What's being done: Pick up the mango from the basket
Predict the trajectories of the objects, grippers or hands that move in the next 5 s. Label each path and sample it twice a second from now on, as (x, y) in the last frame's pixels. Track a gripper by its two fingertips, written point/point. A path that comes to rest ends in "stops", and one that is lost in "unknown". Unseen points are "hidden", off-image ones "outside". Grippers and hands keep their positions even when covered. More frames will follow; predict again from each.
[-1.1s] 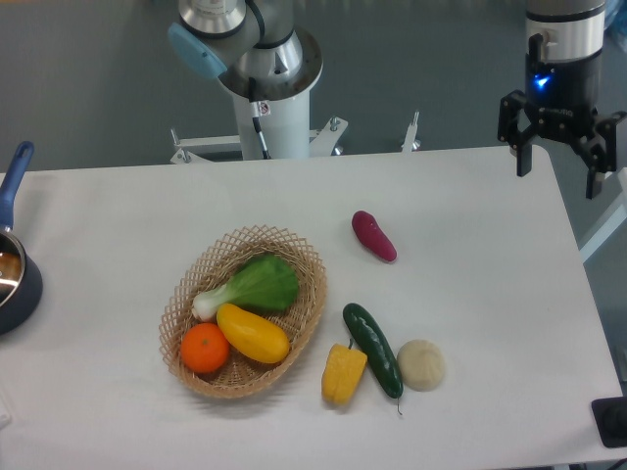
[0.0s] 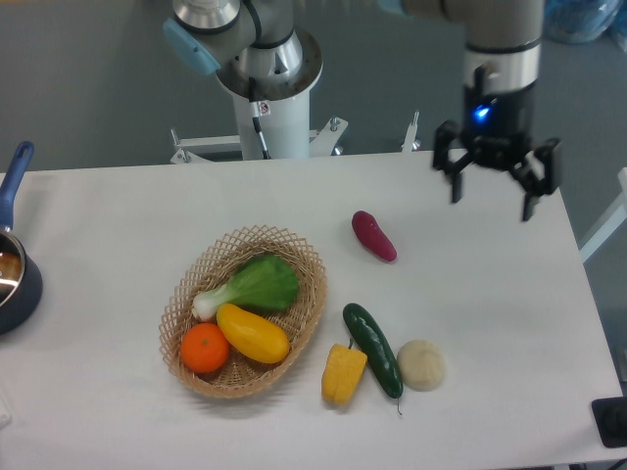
gripper: (522, 217)/(457, 201) (414, 279)/(355, 258) (351, 321)/(301, 294) (325, 327)/(268, 312) (302, 317)/(244, 326) (292, 326)/(237, 340) (294, 328)/(245, 351) (289, 327)/(246, 358) (285, 322)/(242, 354) (281, 327)/(239, 358) (272, 332)/(244, 353)

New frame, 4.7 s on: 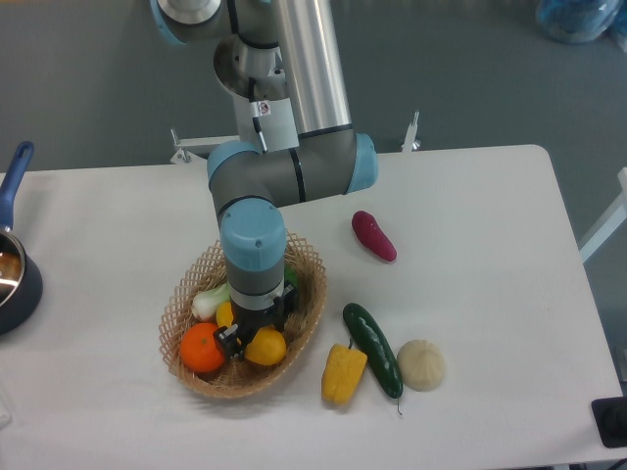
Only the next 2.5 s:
yellow mango: (251, 334) (248, 332) (269, 330) (326, 326) (426, 310) (482, 295)
gripper: (278, 329)/(241, 356) (268, 335)/(247, 351) (261, 327)/(241, 337) (336, 329)/(310, 336) (463, 317)/(434, 315) (511, 302)/(481, 300)

